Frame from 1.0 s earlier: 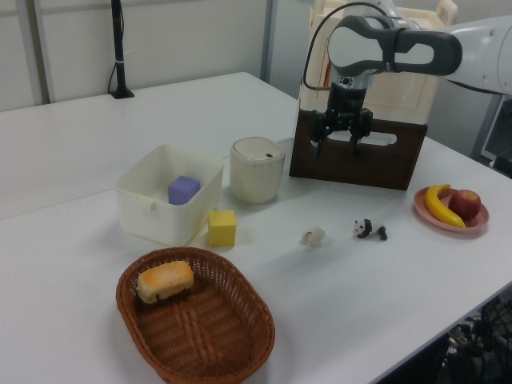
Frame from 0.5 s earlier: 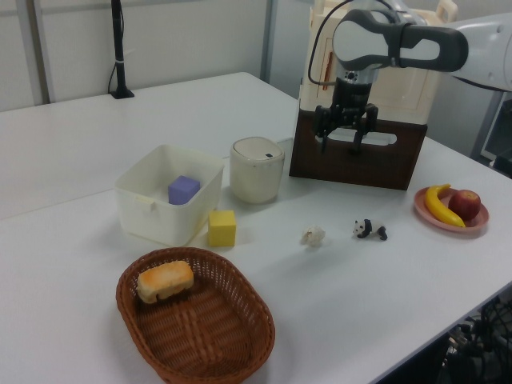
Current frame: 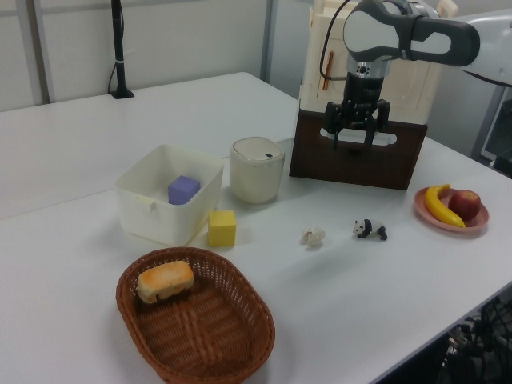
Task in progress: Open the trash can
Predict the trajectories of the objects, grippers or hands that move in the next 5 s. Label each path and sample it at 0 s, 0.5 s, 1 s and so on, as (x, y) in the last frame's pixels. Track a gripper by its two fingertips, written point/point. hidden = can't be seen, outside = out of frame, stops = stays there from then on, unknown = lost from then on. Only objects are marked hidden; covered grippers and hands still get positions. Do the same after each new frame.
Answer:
white trash can lid: (258, 149) (258, 149) (258, 149) (258, 149) (258, 149) (258, 149) (258, 149) (258, 149) (258, 149) (257, 146) (251, 129)
gripper: (367, 146)/(334, 149) (366, 146)/(333, 150) (365, 147)/(333, 150) (364, 147)/(331, 151) (364, 147)/(332, 151) (367, 144)/(334, 148) (347, 137)/(321, 140) (302, 139)/(301, 139) (274, 144)/(273, 144) (264, 154)/(264, 154) (272, 143)/(271, 143)

